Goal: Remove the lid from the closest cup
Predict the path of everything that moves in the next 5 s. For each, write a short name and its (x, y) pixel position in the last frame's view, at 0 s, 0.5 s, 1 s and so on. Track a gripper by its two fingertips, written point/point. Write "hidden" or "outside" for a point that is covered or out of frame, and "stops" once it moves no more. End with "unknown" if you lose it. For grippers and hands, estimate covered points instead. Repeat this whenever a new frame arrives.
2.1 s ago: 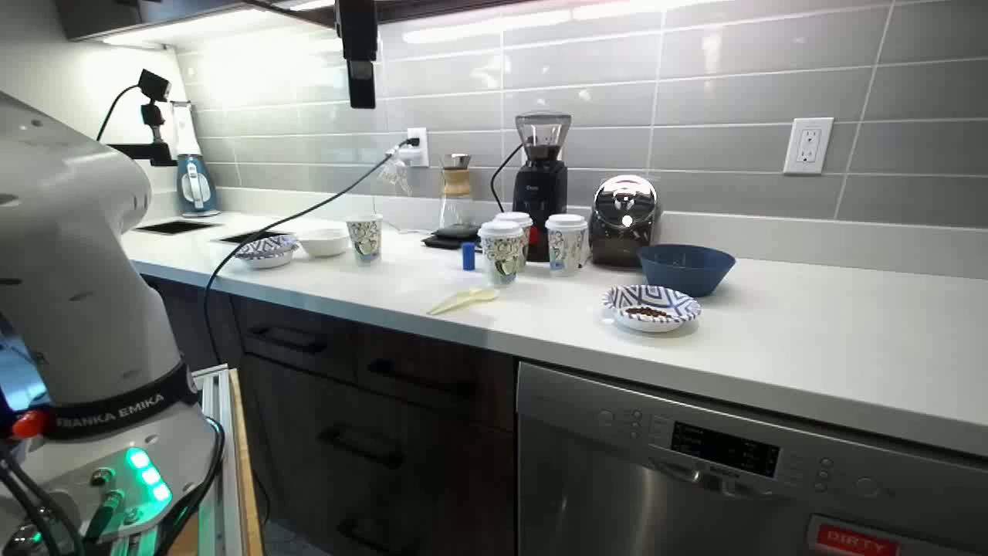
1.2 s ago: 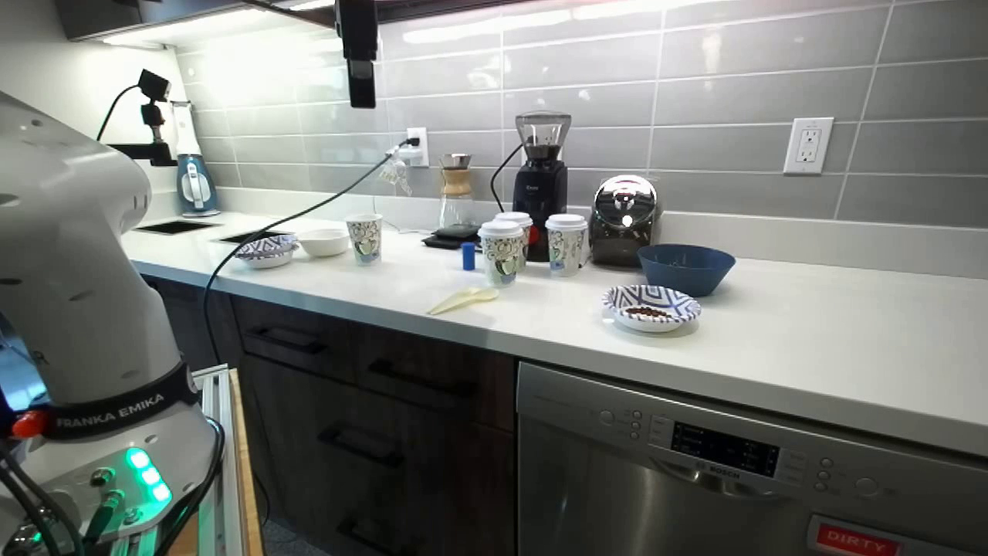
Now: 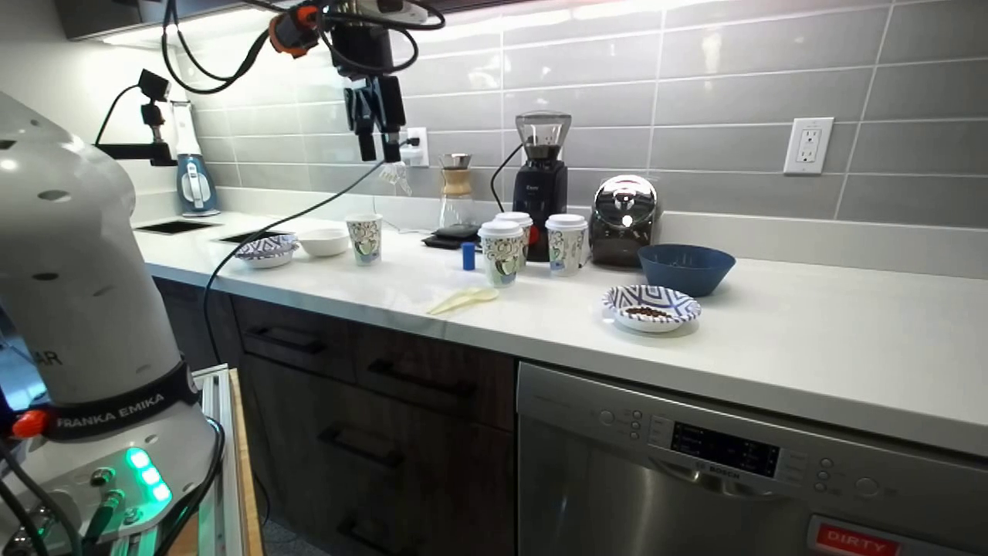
gripper: (395, 162)/(373, 162) (403, 170)/(380, 169) (419, 173)/(394, 172) (447, 201)/(418, 200) (477, 206)/(446, 208) (501, 214)/(468, 215) (517, 219)/(483, 220) (520, 223)/(484, 224) (521, 227)/(487, 227) stops

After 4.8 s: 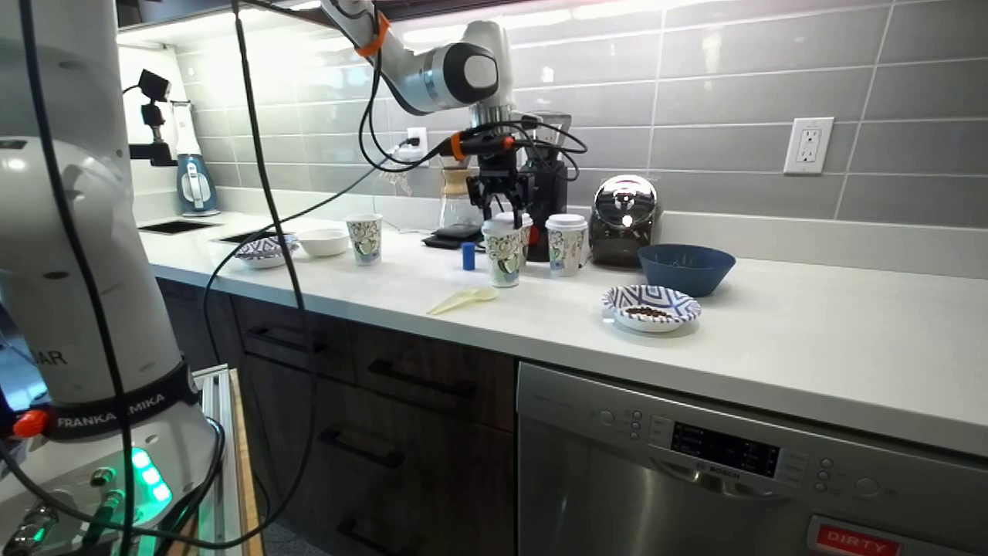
white plastic cup lid: (503, 227) (508, 221) (510, 219) (513, 218) (523, 218) (533, 219) (536, 228) (534, 245) (532, 261) (528, 285) (526, 301)
gripper: (518, 227)/(491, 226) (524, 219)/(496, 218) (527, 216)/(497, 216) (528, 215)/(496, 215) (527, 215)/(496, 214) (543, 216)/(511, 213) (562, 228)/(531, 223) (556, 241)/(531, 235) (548, 263)/(529, 255) (536, 285)/(522, 273) (548, 267)/(532, 256)

